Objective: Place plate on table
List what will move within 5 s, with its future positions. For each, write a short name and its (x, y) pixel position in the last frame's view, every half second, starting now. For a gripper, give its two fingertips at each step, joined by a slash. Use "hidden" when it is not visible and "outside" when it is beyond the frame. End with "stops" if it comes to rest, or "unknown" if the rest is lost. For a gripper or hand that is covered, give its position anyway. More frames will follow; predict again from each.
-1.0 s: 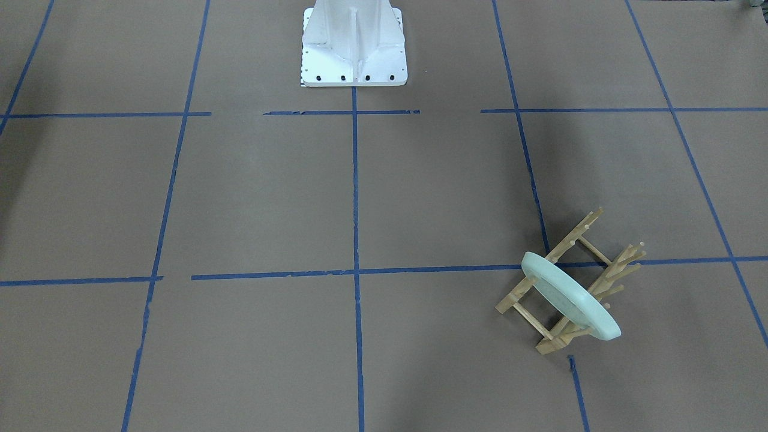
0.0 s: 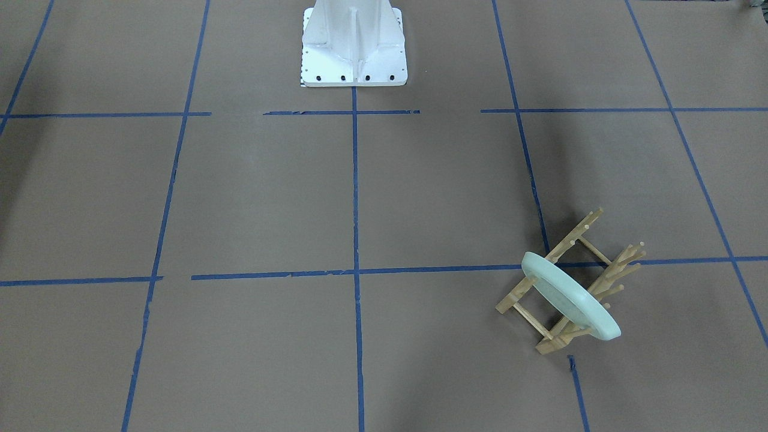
pale green plate: (570, 296) (570, 296) (570, 296) (570, 296) (570, 296) (570, 296) (571, 296) (577, 291) (578, 278) (535, 234) (478, 191)
robot's left gripper: outside outside (748, 247)/(735, 257) (659, 278)/(657, 292) (621, 293)/(617, 309) (596, 295)/(590, 310) (584, 305)/(581, 312) (581, 305)/(580, 306) (595, 278)/(594, 279) (529, 230)/(528, 231) (459, 201)/(457, 202)

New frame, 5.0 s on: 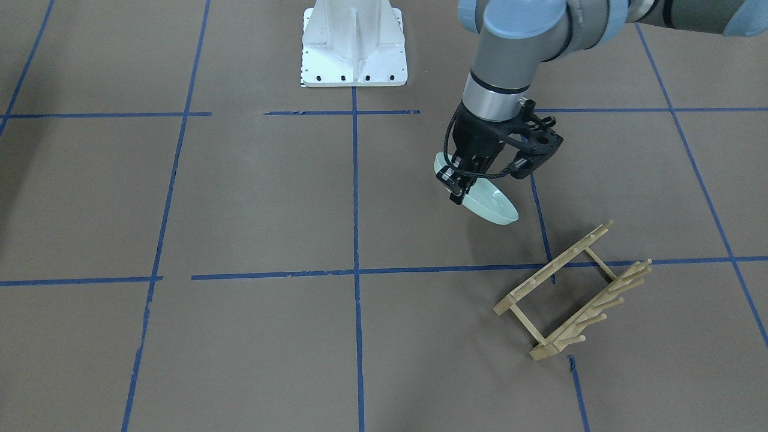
pale green plate: (476, 190) (467, 185) (458, 181) (449, 177) stops
robot's left gripper: (459, 200)/(457, 202) (434, 190)/(431, 191) (418, 188)/(416, 189) (419, 183)/(407, 188) (509, 209)/(462, 227) (728, 230)/(671, 235) outside outside outside outside outside

